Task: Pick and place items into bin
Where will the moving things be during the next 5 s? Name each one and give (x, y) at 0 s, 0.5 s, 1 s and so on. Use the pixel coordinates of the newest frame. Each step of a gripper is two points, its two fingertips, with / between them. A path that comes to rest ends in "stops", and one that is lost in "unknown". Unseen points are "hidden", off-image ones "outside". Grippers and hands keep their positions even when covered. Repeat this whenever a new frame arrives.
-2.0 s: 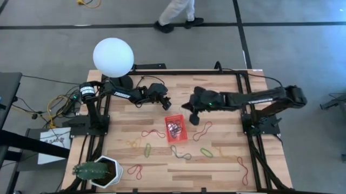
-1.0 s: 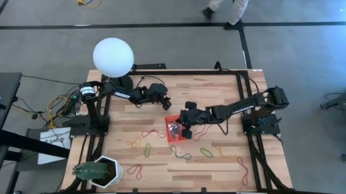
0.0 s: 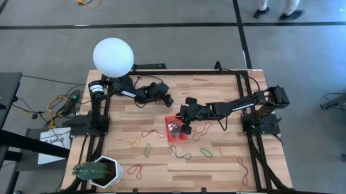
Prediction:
gray rubber band: (181, 153) (181, 153) (181, 153) (181, 153) (181, 153) (180, 153) (179, 153) (179, 153) (181, 137) (171, 130) (172, 130)
robot's left gripper: (167, 92)/(170, 96) (168, 95)/(172, 98) (169, 96)/(173, 100) (174, 91)/(177, 96) (172, 95)/(174, 101) (170, 108)/(171, 115) (168, 112)/(169, 119) (168, 112)/(169, 119) (168, 112)/(169, 119) (168, 109)/(169, 116) (167, 109)/(168, 116)
robot's right gripper: (176, 117)/(176, 115) (176, 118)/(177, 115) (176, 122)/(177, 120) (187, 150)/(186, 148) (186, 155)/(185, 152) (184, 160)/(182, 153) (180, 161)/(179, 155) (182, 159)/(182, 158) (179, 136)/(179, 136) (171, 121)/(171, 121) (172, 131)/(172, 131)

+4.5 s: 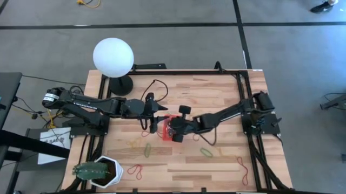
robot's left gripper: (168, 109)/(169, 116) (167, 109)/(168, 116) (167, 109)/(168, 116) (156, 112)/(158, 118) (150, 97)/(153, 102) (154, 100)/(157, 105) (157, 99)/(160, 104) (157, 99)/(160, 103) (160, 104)/(160, 104) (161, 108)/(161, 108) (157, 98)/(159, 102)
robot's right gripper: (171, 121)/(171, 121) (172, 131)/(172, 131) (172, 131)/(173, 129) (171, 132)/(172, 128) (170, 136)/(171, 131) (168, 138)/(169, 134) (168, 138)/(169, 134) (168, 138)/(169, 134) (169, 139)/(169, 135) (171, 149)/(172, 145) (171, 150)/(172, 145)

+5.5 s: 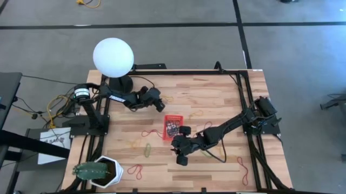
yellow rubber band: (165, 99) (165, 99) (165, 99) (165, 99) (165, 99) (165, 102) (168, 116) (170, 124) stops
robot's left gripper: (158, 95)/(162, 99) (156, 94)/(160, 97) (157, 94)/(161, 98) (158, 95)/(162, 98) (161, 99)/(161, 99) (164, 100)/(164, 100) (165, 118)/(165, 118) (169, 123)/(169, 123) (171, 123)/(171, 123) (172, 120)/(173, 123) (171, 118)/(172, 122)
robot's right gripper: (171, 150)/(172, 145) (171, 150)/(172, 145) (171, 150)/(172, 145) (171, 150)/(172, 145) (171, 150)/(172, 145) (172, 150)/(172, 145) (182, 154)/(183, 149) (189, 148)/(189, 143) (185, 140)/(187, 135) (185, 137)/(186, 133) (187, 137)/(188, 133)

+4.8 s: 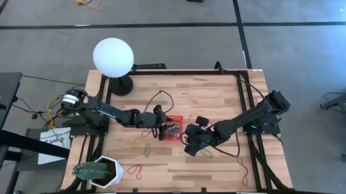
yellow rubber band: (134, 143) (134, 143) hidden hidden hidden (144, 143) (157, 133) (166, 128) (172, 126) stops
robot's left gripper: (174, 120)/(175, 124) (154, 122)/(154, 126) (132, 140)/(132, 144) (132, 140)/(132, 144) (133, 140)/(133, 142) (142, 142)/(142, 142) (159, 131)/(159, 131) (172, 121)/(172, 121) (172, 118)/(172, 120) (171, 114)/(171, 118) (164, 111)/(165, 114)
robot's right gripper: (185, 137)/(186, 133) (188, 136)/(190, 132) (188, 136)/(190, 132) (188, 136)/(190, 132) (188, 136)/(190, 132) (188, 136)/(190, 132) (188, 136)/(189, 132) (184, 137)/(186, 133) (180, 134)/(182, 129) (195, 118)/(196, 114) (195, 115)/(196, 111)

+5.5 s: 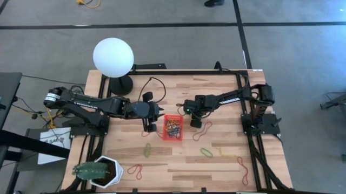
yellow rubber band: hidden hidden hidden (185, 114) (177, 122) (174, 125) stops
robot's left gripper: (164, 110)/(164, 114) (164, 110)/(164, 114) (164, 110)/(164, 114) (162, 104)/(163, 108) (161, 101)/(163, 105) (161, 102)/(163, 105) stops
robot's right gripper: (195, 115)/(195, 111) (194, 116)/(194, 113) (193, 115)/(193, 115) (187, 119)/(187, 119) (172, 127)/(172, 127) (175, 123)/(175, 123) (180, 125)/(180, 121) (208, 140)/(208, 136) (223, 157)/(225, 153) (223, 158)/(224, 154) (223, 158)/(223, 156)

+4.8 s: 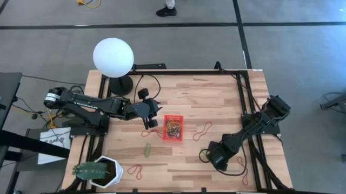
robot's left gripper: (161, 103)/(162, 107) (161, 104)/(162, 107) (162, 104)/(163, 107) (158, 98)/(159, 102) (156, 99)/(157, 102) (155, 100)/(157, 103) (152, 110)/(153, 113) (146, 125)/(147, 129) (147, 132)/(147, 135) stops
robot's right gripper: (222, 157)/(223, 153) (217, 159)/(217, 159) (190, 132)/(190, 132) (175, 125)/(175, 125) (176, 124)/(176, 122) (196, 136)/(196, 133) (219, 148)/(219, 145) (214, 153)/(215, 150) (210, 152)/(210, 149) stops

